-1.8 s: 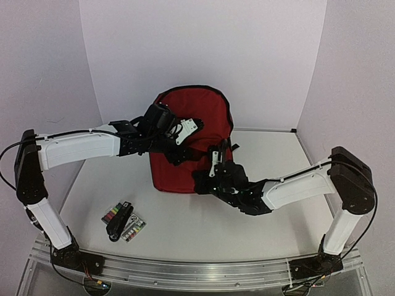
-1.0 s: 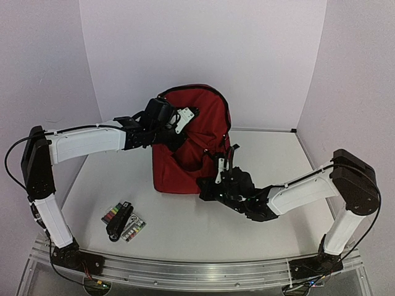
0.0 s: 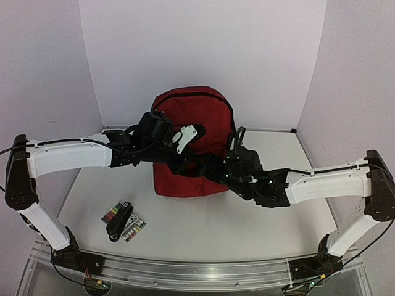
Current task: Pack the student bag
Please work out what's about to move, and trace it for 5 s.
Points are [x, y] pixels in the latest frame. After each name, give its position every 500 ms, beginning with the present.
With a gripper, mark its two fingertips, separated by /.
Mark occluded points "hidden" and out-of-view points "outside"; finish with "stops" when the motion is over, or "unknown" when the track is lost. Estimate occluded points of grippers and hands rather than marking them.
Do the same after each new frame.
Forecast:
black stapler: [119, 221] [119, 221] [119, 221] [119, 221] [119, 221] [119, 221] [125, 210] [130, 200] [134, 196] [139, 191] [141, 188]
robot's left gripper: [197, 158]/[197, 159] [197, 158]/[197, 158] [182, 141]/[182, 141] [183, 136]/[186, 137] [134, 165]/[155, 165] [111, 203]/[135, 196] [122, 210]/[129, 209] [129, 181]/[133, 179] [134, 176]/[142, 171] [126, 180]/[142, 172] [104, 206]/[123, 192]
robot's right gripper: [198, 158]/[215, 165] [201, 167]/[216, 173] [210, 175]/[210, 176] [214, 176]/[215, 176] [216, 179]/[216, 179] [214, 181]/[215, 181] stops

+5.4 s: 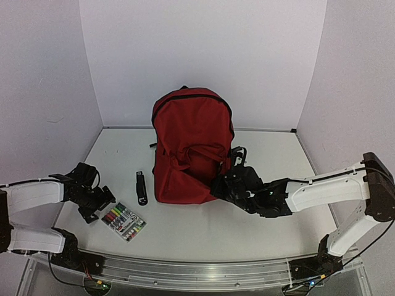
pack of coloured markers: [123, 222] [137, 225] [160, 232] [162, 232] [163, 232] [164, 232] [166, 232] [169, 234] [164, 230] [159, 220] [152, 205]
robot's left gripper: [97, 217]/[114, 201] [115, 216]/[131, 201] [138, 227]/[154, 215] [130, 226]/[141, 220] [140, 221]/[143, 219] [143, 219]/[146, 218] [142, 220]/[149, 219] [149, 224]/[151, 224] [147, 225]/[148, 225] [138, 204]/[139, 204] [146, 179]/[147, 179]

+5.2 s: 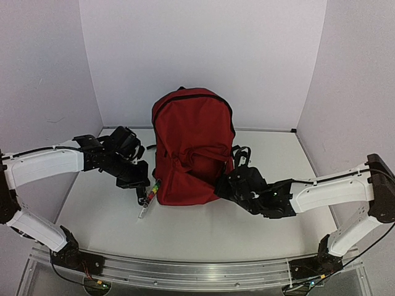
pack of coloured markers: [149, 199] [152, 207] [152, 218] [152, 224] [146, 222] [160, 219] [175, 226] [180, 229] stops
robot's left gripper: [148, 184]/[148, 184] [148, 188]/[159, 185] [145, 211]/[168, 215] [157, 223]/[182, 235] [159, 227]/[167, 232] [166, 211]/[166, 211] [180, 141]/[182, 142] [166, 203]/[185, 209] [153, 217]/[175, 216] [149, 227]/[171, 222] [153, 230]/[168, 225]
robot's right gripper: [218, 180]/[218, 181] [218, 181]/[218, 181] [217, 181]/[218, 181] [217, 181]/[218, 181] [218, 181]/[218, 181] [217, 181]/[218, 181] [217, 181]/[217, 181] [213, 182]/[218, 184] [207, 181]/[220, 184] [198, 192]/[213, 193] [194, 222]/[203, 223]

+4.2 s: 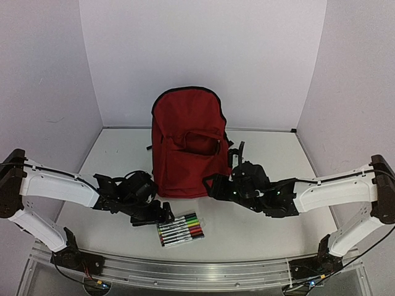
pack of coloured markers: [180, 229] [180, 230] [179, 229] [175, 219] [171, 209] [168, 202] [163, 195] [158, 186] [149, 164] [160, 146] [179, 128]
robot's left gripper: [151, 221]/[174, 219] [149, 229]/[169, 224] [155, 230]/[168, 226] [143, 219]/[166, 216] [159, 194]/[174, 204] [171, 200]/[178, 205] [177, 203]/[178, 204] [144, 178]/[146, 177] [138, 166]/[139, 165] [155, 123]/[156, 122] [167, 117]/[167, 116]
robot's right gripper: [204, 180]/[218, 183] [196, 210]/[210, 211] [192, 223]/[200, 226] [196, 215]/[196, 215] [192, 191]/[192, 191] [194, 191]/[194, 190] [196, 187]/[197, 187] [190, 135]/[214, 140] [184, 118]/[208, 122] [175, 136]/[192, 139] [178, 124]/[181, 125]

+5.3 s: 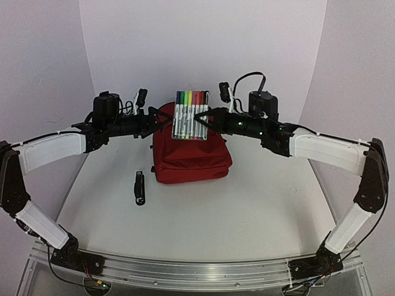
red backpack: [190, 144] [191, 144] [193, 146] [201, 156] [209, 167] [214, 173] stops
pack of coloured markers: [191, 115] [213, 111] [226, 110] [222, 117] [218, 124] [212, 128] [203, 130] [193, 131] [198, 133] [215, 133] [223, 144]
robot's left gripper: [162, 125]/[172, 118] [151, 149]/[163, 146] [164, 150]/[164, 150] [225, 189]/[226, 189] [214, 175]/[227, 173] [200, 148]/[209, 142] [202, 141]/[203, 141] [184, 141]/[185, 140] [189, 139]/[190, 138] [206, 139]/[207, 138] [217, 150]/[218, 148]
robot's right gripper: [197, 117]/[198, 118] [228, 104]/[230, 104] [233, 113]/[235, 113] [241, 109]/[243, 110] [235, 123]/[236, 124] [222, 133]/[222, 133] [217, 137]/[222, 139] [227, 129]/[250, 132] [233, 137]/[254, 136] [245, 138]/[246, 138] [248, 135]/[249, 135]

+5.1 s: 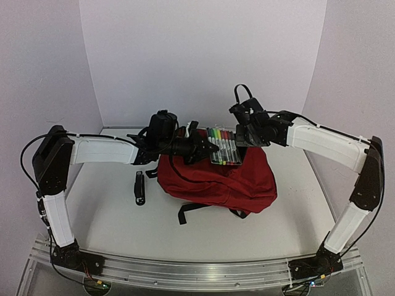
pack of coloured markers: [224, 146] [227, 153] [230, 153] [234, 151] [238, 155] hidden hidden hidden hidden hidden hidden
robot's left gripper: [217, 151]/[218, 150] [219, 161]/[220, 159] [223, 156]/[224, 155] [227, 155]/[228, 154] [231, 162]/[233, 160] [235, 167]/[242, 162] [220, 166]/[231, 162] [230, 171]/[236, 169] [161, 149]/[180, 141] [132, 187]/[152, 179] [138, 192]/[143, 190]
robot's right gripper: [249, 135]/[249, 135] [248, 136]/[248, 136] [246, 139]/[247, 139] [246, 139]/[246, 139] [246, 135]/[247, 135] [241, 136]/[241, 136] stops

